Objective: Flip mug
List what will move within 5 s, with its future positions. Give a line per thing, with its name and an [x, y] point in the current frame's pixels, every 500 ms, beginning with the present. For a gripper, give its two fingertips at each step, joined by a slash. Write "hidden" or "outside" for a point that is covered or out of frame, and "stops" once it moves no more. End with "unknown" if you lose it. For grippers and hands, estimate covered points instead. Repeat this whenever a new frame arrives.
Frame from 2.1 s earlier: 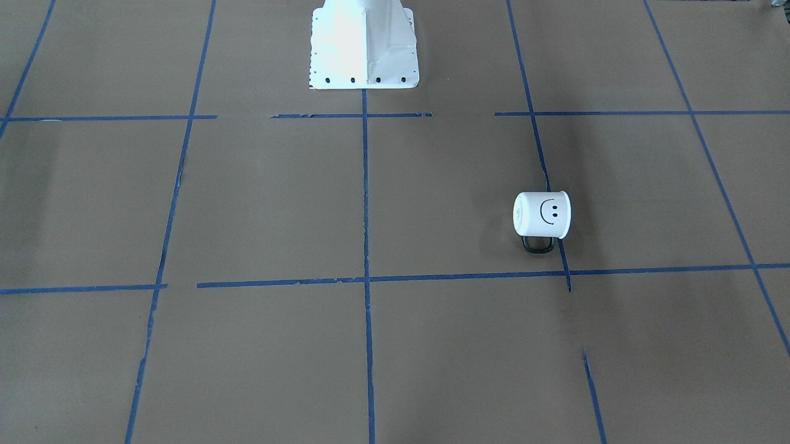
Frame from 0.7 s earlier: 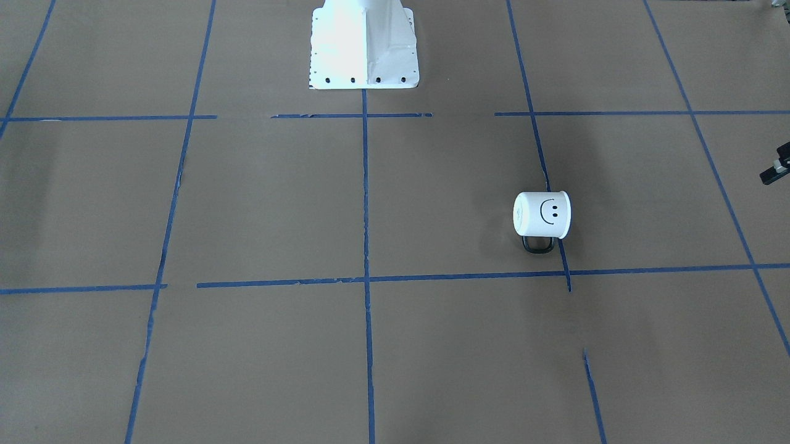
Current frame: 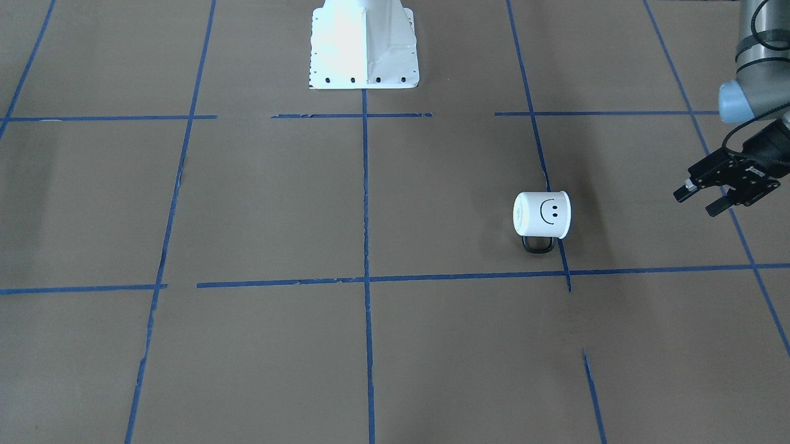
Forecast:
white smiley mug with black handle: [542, 216] [542, 216] [542, 216] [542, 216] [542, 216] [540, 215] [538, 214] [536, 212] [528, 207] [509, 204] [480, 203]
robot's left gripper: [708, 212]/[677, 199] [661, 208]/[639, 195] [608, 210]/[591, 196] [570, 212]/[552, 196] [562, 206]/[543, 188] [554, 210]/[535, 193] [544, 210]/[534, 201] [532, 205]/[527, 201] [518, 198]/[517, 197] [498, 193]/[496, 192] [465, 193]/[464, 192]

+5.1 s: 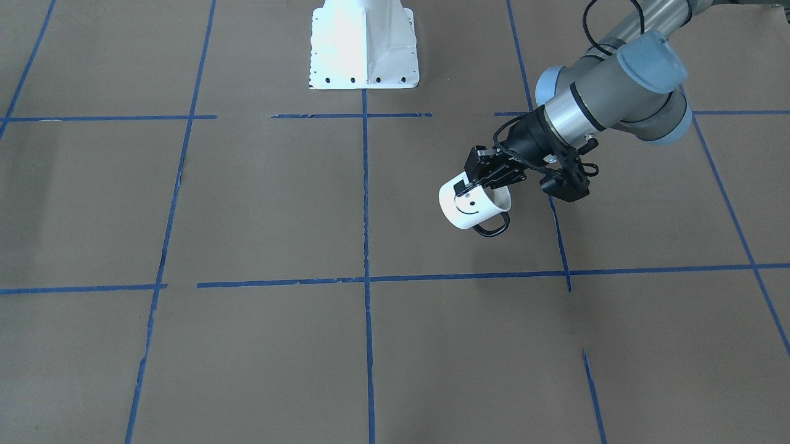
white smiley mug with black handle: [474, 202] [443, 202] [412, 201] [385, 201] [377, 200] [369, 200] stops
robot's left gripper: [458, 195]/[456, 194] [416, 209]/[413, 208] [379, 201]/[376, 201] [352, 201]/[349, 201] [344, 204]/[341, 204] [346, 204]/[344, 204] [345, 201]/[343, 201] [353, 199]/[337, 200] [361, 188]/[315, 187] [394, 181]/[341, 176] [505, 213]/[449, 198]

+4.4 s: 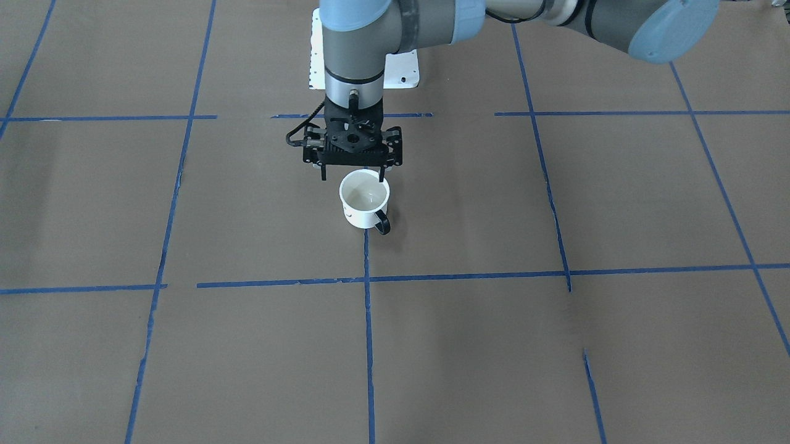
robot's left gripper: [379, 180]/[327, 178] [475, 203]/[420, 191] [625, 240]/[565, 221] [776, 229]/[716, 214] outside outside stops

